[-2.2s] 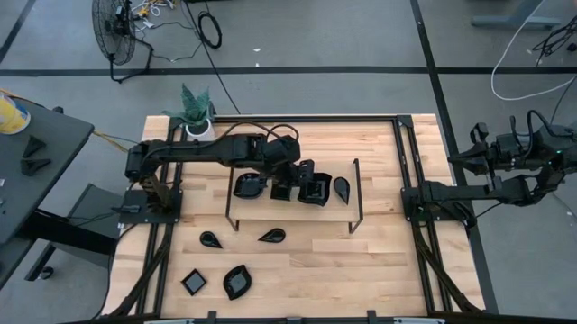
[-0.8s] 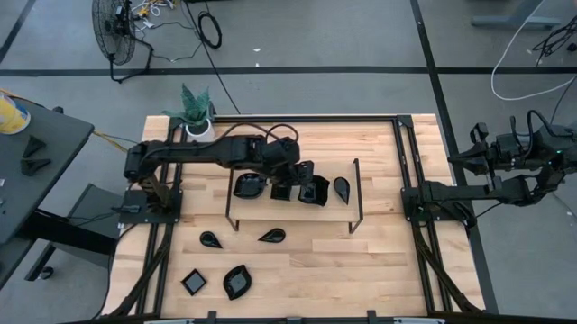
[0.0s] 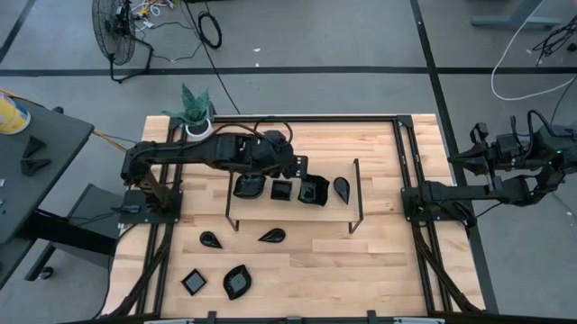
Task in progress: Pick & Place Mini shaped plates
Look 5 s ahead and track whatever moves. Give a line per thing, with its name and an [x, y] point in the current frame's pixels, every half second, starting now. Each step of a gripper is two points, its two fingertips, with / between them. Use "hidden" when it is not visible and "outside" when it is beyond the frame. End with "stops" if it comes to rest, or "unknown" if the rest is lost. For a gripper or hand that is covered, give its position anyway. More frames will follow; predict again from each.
robot's left gripper: [292, 166]/[301, 167] [295, 174]/[304, 175] [300, 181]/[308, 183] [300, 183]/[309, 186] [303, 184]/[306, 185] [305, 184]/[305, 184] [309, 184]/[309, 184] [308, 186]/[309, 187] [305, 183]/[312, 186] [276, 175]/[284, 179] [246, 164]/[254, 169]

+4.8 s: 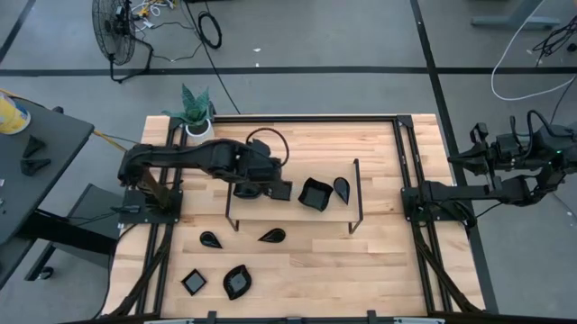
robot's left gripper: [258, 170]/[266, 175] [238, 164]/[246, 171] [210, 176]/[219, 184] [195, 198]/[201, 207] [207, 217]/[210, 226] [206, 221]/[205, 231] [203, 220]/[201, 231] [202, 219]/[200, 231] [203, 228]/[201, 239] [207, 242]/[203, 254] [209, 246]/[207, 258]

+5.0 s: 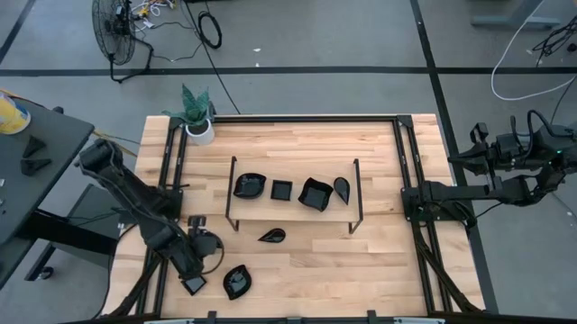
black teardrop dish: [210, 239] [210, 239] [210, 239] [210, 240] [211, 241] [211, 241] [205, 237] [197, 224] [213, 211] [240, 207] [263, 206]
robot's left gripper: [209, 246]/[207, 258] [211, 245]/[211, 257] [212, 243]/[212, 254] [214, 244]/[214, 251] [216, 246]/[216, 248] [212, 252]/[212, 252] [205, 251]/[205, 251] [199, 233]/[199, 233] [215, 218]/[215, 218] [246, 215]/[246, 215] [266, 215]/[266, 215]

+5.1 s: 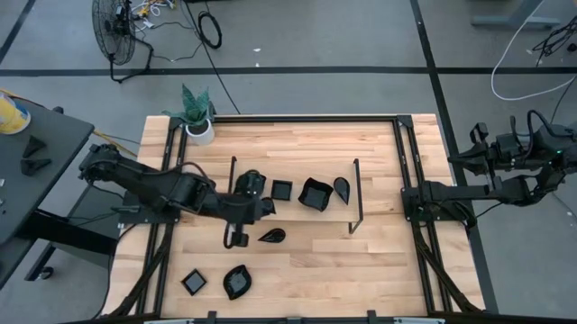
black teardrop dish: [267, 206] [283, 213] [289, 221] [284, 216] stops
robot's left gripper: [269, 215]/[269, 215] [285, 223]/[285, 223] [290, 229]/[290, 229] [283, 223]/[283, 223] [284, 223]/[284, 223] stops

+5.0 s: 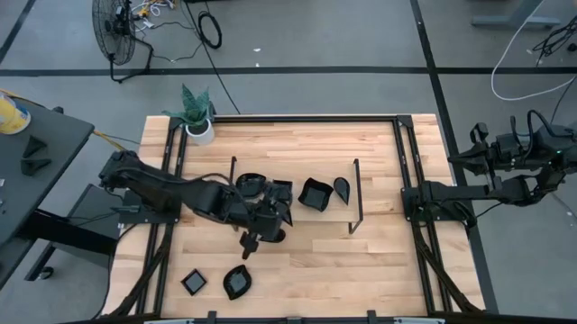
robot's left gripper: [284, 218]/[283, 221] [268, 200]/[267, 204] [250, 171]/[250, 174] [265, 169]/[265, 172] [270, 179]/[270, 182] [253, 179]/[253, 180] [236, 173]/[236, 174] [232, 171]/[232, 172] stops
robot's right gripper: [447, 160]/[447, 160] [447, 160]/[447, 160] [447, 160]/[447, 160] [450, 157]/[450, 156] [469, 139]/[469, 139] [459, 132]/[459, 132] [380, 140]/[379, 138] [344, 161]/[341, 146] [325, 165]/[325, 143] [309, 176]/[306, 152] [312, 183]/[307, 160]

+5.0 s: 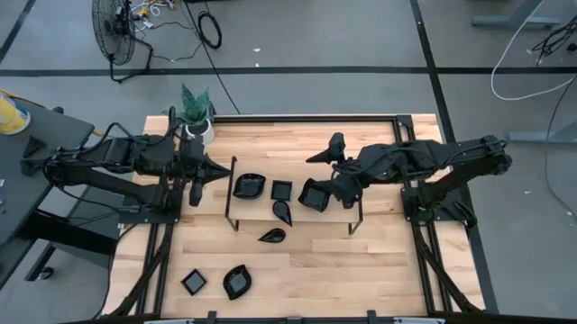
robot's right gripper: [312, 183]/[307, 160] [310, 201]/[297, 181] [303, 213]/[287, 203] [300, 223]/[285, 216] [297, 222]/[282, 216] [297, 218]/[281, 213] [295, 218]/[282, 213] [292, 217]/[285, 215] [291, 223]/[288, 222] [288, 222]/[288, 222] [288, 227]/[287, 227]

